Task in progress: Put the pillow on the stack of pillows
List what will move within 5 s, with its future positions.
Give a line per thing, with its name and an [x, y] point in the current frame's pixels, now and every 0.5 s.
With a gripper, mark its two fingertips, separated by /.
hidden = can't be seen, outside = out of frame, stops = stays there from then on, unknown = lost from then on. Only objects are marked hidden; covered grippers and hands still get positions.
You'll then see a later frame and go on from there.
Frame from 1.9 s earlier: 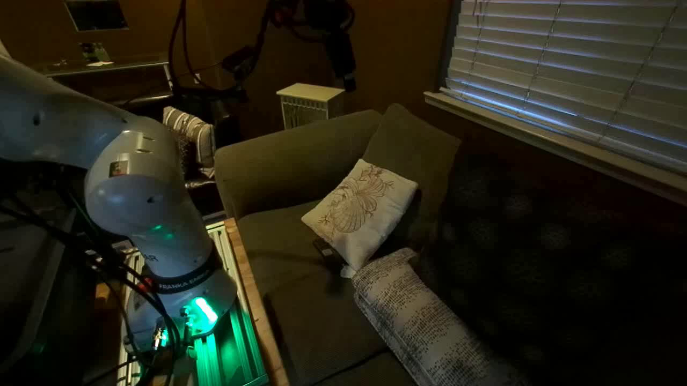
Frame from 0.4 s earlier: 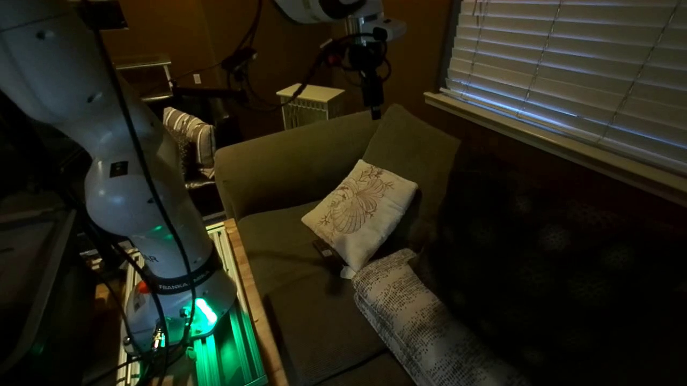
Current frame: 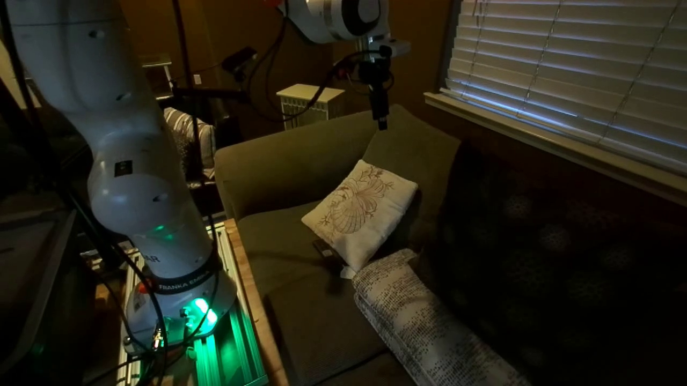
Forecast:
black robot gripper: [383, 130]/[377, 120] [386, 139]/[380, 130] [387, 140]/[381, 131] [384, 152]/[378, 142] [393, 165]/[388, 155] [400, 172]/[395, 163] [401, 180]/[395, 170] [401, 188]/[394, 177] [403, 191]/[397, 180] [406, 191]/[400, 182] [410, 192]/[404, 183]

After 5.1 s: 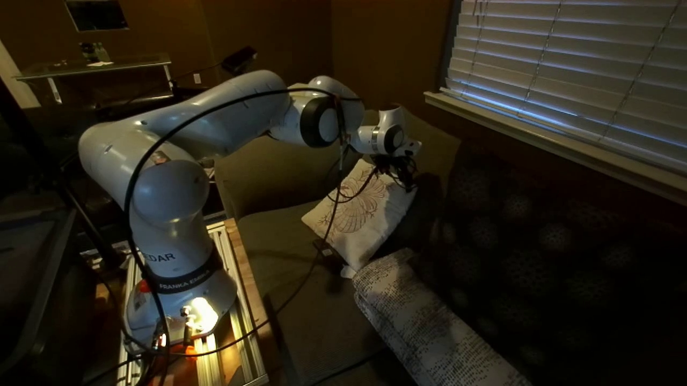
white seashell-print pillow: [360, 210] [360, 210] [359, 209] [358, 203] [357, 197] [357, 194] [357, 192] [353, 189] [352, 189] [351, 190] [360, 187]
black robot gripper: [410, 192]/[405, 183] [403, 185]/[400, 180] [398, 176]/[396, 173] [391, 163]/[389, 160] [383, 152]/[380, 149] [373, 144]/[371, 141] [363, 137]/[362, 134] [356, 129]/[355, 126] [354, 127]/[353, 123] [352, 124]/[351, 121] [358, 116]/[356, 113]

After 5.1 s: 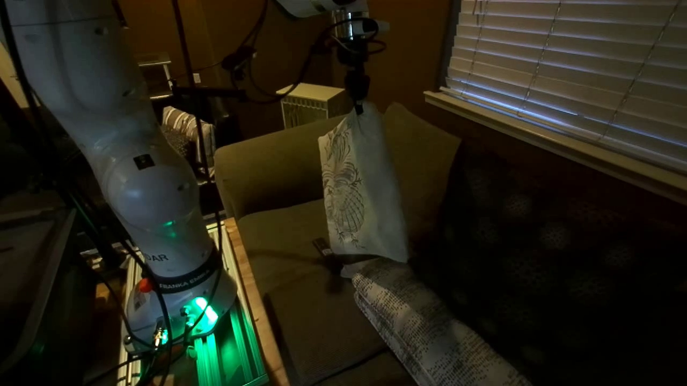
white seashell-print pillow: [363, 187] [373, 191] [381, 195] [382, 198] [387, 204] [414, 216] [435, 224] [450, 232] [456, 239] [461, 255] [464, 265]
black robot gripper: [360, 114]/[357, 110] [372, 110]/[370, 106] [384, 107]/[382, 104] [389, 112]/[387, 108] [397, 116]/[394, 113] [419, 122]/[416, 118] [443, 127]/[440, 123] [462, 137]/[459, 133] [477, 153]/[474, 150] [487, 180]/[483, 176] [496, 197]/[493, 192]

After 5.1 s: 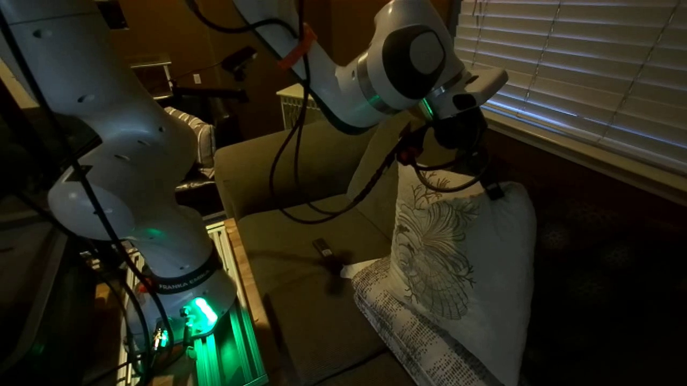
white seashell-print pillow: [465, 266] [467, 269] [469, 273] [473, 276] [478, 280] [479, 280] [482, 278] stops
black robot gripper: [497, 198]/[494, 194] [509, 209]/[506, 204] [515, 220]/[512, 216] [529, 233]/[526, 229] [545, 251]/[540, 246] [547, 253]/[541, 246] [541, 248]/[521, 230] [542, 237]/[513, 214] [546, 216]/[515, 195] [514, 189]/[489, 171] [462, 152]/[446, 136]

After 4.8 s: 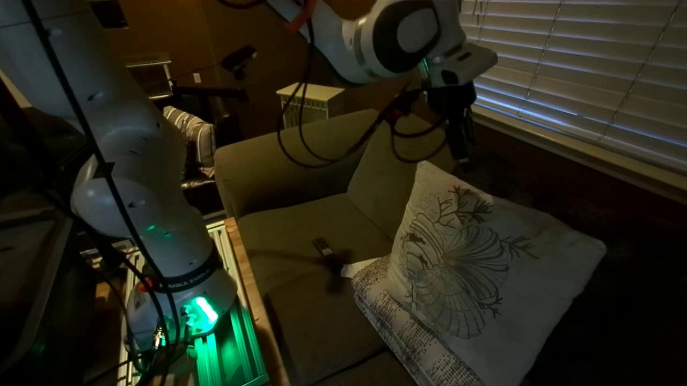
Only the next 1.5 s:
black robot gripper: [468, 170]/[451, 153] [453, 124]/[440, 111] [458, 106]/[443, 95] [463, 99]/[445, 88]

